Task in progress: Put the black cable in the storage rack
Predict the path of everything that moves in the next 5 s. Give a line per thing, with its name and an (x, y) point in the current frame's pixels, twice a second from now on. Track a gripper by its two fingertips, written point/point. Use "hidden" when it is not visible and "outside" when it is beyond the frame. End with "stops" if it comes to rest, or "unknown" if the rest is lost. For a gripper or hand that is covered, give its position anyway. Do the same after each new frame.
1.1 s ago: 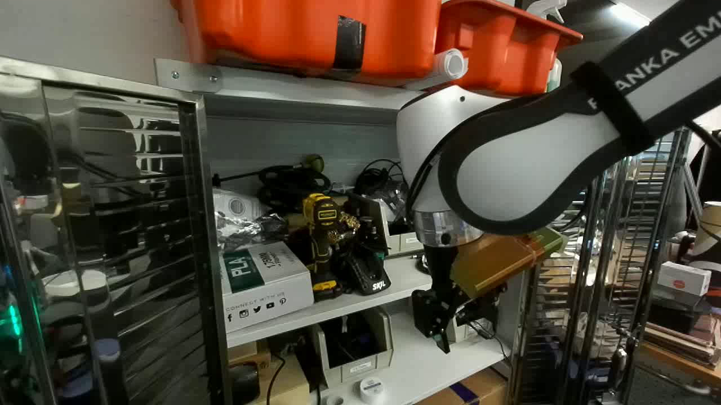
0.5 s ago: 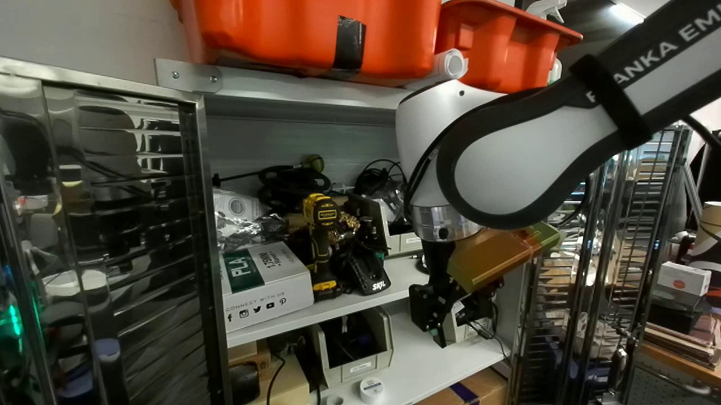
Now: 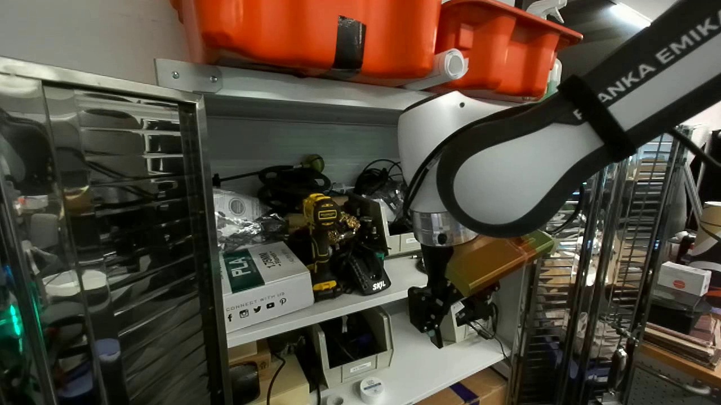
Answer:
gripper: (480, 316)/(438, 342) (467, 310)/(430, 330) (460, 280)/(423, 288) (472, 257)/(434, 258) (490, 255)/(454, 256) (485, 267)/(451, 263) (485, 263)/(451, 258) (487, 270)/(454, 267) (473, 270)/(457, 269) (471, 271)/(465, 271) (468, 268)/(464, 268)

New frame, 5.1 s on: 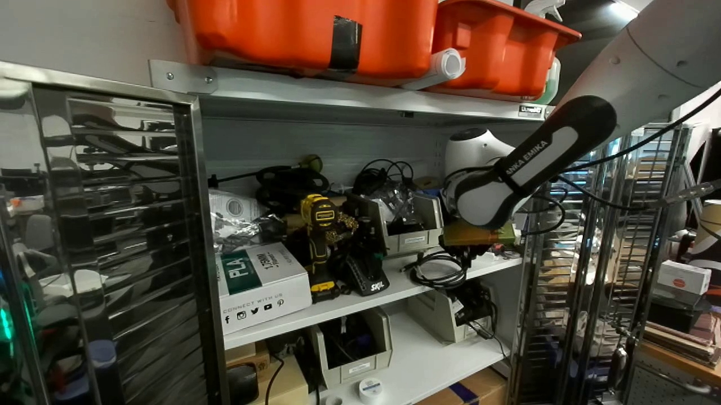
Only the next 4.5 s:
coiled black cable: (437, 270) (443, 254) (441, 229) (431, 212) (419, 204) (406, 198) (400, 199) stops
gripper: (468, 266)/(464, 266) (474, 242)/(469, 242) (473, 219)/(468, 218) (463, 210)/(459, 209) (435, 203)/(432, 202) (420, 197)/(416, 195) (421, 206)/(405, 198) (421, 203)/(394, 190) (425, 210)/(395, 200) (448, 236)/(412, 230)

